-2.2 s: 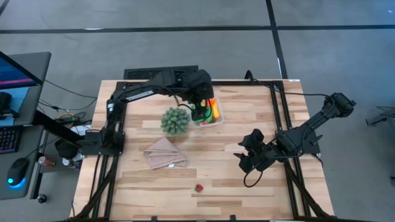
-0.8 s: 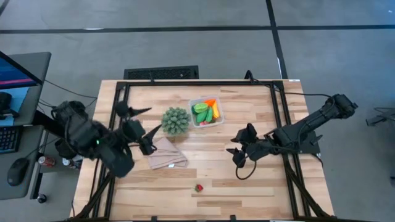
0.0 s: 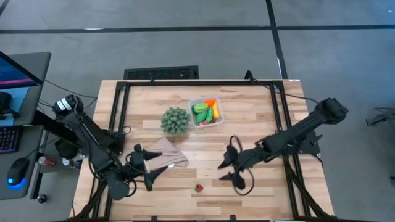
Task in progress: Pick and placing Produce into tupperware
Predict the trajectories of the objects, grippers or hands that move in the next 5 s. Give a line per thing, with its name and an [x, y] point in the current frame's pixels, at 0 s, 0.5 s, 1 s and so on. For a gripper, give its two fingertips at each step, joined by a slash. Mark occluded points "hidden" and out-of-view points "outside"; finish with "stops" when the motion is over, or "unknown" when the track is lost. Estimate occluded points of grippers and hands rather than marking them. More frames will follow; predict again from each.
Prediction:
robot's left gripper: [163, 153]/[168, 166] [161, 160]/[164, 172] [156, 158]/[160, 169] stops
robot's right gripper: [220, 179]/[218, 169] [208, 192]/[205, 183] [198, 192]/[197, 182] [202, 193]/[200, 183] stops

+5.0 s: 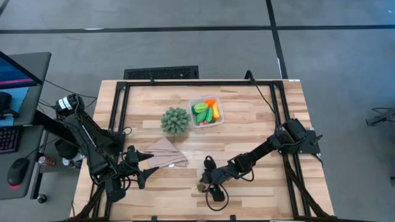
robot's right gripper: [203, 192]/[200, 182] [203, 191]/[202, 185] [202, 190]/[201, 184] [198, 187]/[198, 182] [202, 185]/[202, 181] [202, 188]/[202, 181] [200, 187]/[200, 176] [197, 185]/[196, 173] [195, 185]/[194, 173] [189, 190]/[188, 178] [192, 190]/[191, 179]

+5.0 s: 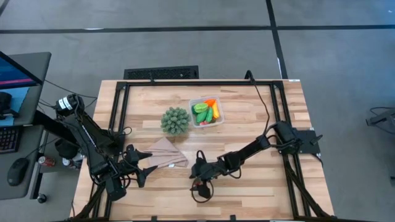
red toy strawberry: [198, 184] [198, 184] [198, 184] [199, 184] [201, 182] [202, 175] [201, 156] [200, 138] [198, 136] [195, 133] [194, 132]
robot's left gripper: [153, 155]/[158, 166] [153, 155]/[158, 166] [153, 155]/[158, 166] [153, 155]/[158, 166] [153, 154]/[158, 165] [153, 152]/[159, 163] [154, 152]/[159, 163] [154, 151]/[159, 162] [154, 152]/[159, 163] [156, 150]/[162, 159] [159, 142]/[167, 149]
robot's right gripper: [192, 190]/[191, 179] [197, 191]/[195, 180] [197, 191]/[196, 181] [198, 189]/[197, 183] [200, 188]/[199, 182] [197, 180]/[196, 174] [198, 157]/[198, 151] [203, 129]/[204, 125] [206, 135]/[207, 131] [216, 158]/[217, 154] [228, 151]/[230, 149]

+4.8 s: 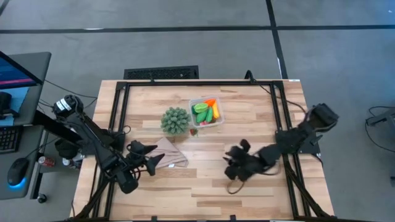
robot's left gripper: [158, 146]/[165, 154] [160, 139]/[167, 147] [157, 137]/[165, 145] stops
robot's right gripper: [223, 157]/[225, 154] [225, 147]/[227, 145] [198, 139]/[200, 136] [198, 137]/[200, 134] [199, 135]/[201, 133] [199, 135]/[201, 133] [197, 139]/[200, 137] [197, 135]/[200, 133] [197, 135]/[199, 133] stops

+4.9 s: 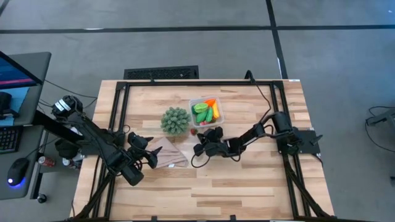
red toy strawberry: [194, 132] [193, 137] [200, 130] [210, 119] [215, 116] stops
robot's left gripper: [154, 138]/[162, 146] [154, 137]/[162, 146] [154, 136]/[163, 144] [154, 134]/[163, 142] [154, 134]/[163, 142] [155, 133]/[163, 141] [156, 130]/[165, 137] [154, 122]/[164, 129] [154, 115]/[165, 123] [153, 107]/[165, 113] [194, 132]/[192, 154]
robot's right gripper: [198, 134]/[198, 134] [196, 140]/[196, 140] [204, 133]/[204, 133] [213, 119]/[213, 119] [214, 113]/[215, 112] [213, 111]/[215, 109] [219, 109]/[221, 106] [235, 108]/[237, 105] [239, 126]/[239, 122] [233, 122]/[233, 118] [227, 122]/[227, 119]

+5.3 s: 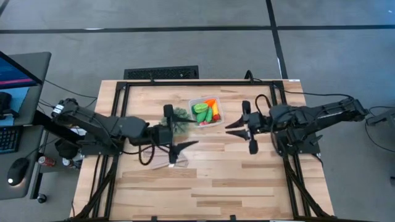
robot's left gripper: [197, 121]/[198, 140] [191, 91]/[194, 107] [181, 94]/[185, 107] [154, 94]/[160, 104] [147, 99]/[152, 110] [134, 100]/[137, 112] [134, 100]/[137, 112] [134, 100]/[137, 111] [134, 101]/[137, 113] [127, 100]/[129, 112] [108, 92]/[112, 103]
robot's right gripper: [226, 131]/[225, 128] [232, 125]/[231, 121] [232, 116]/[232, 113] [229, 116]/[229, 113] [235, 122]/[234, 120] [252, 118]/[251, 115] [259, 124]/[258, 121] [261, 124]/[261, 121] stops

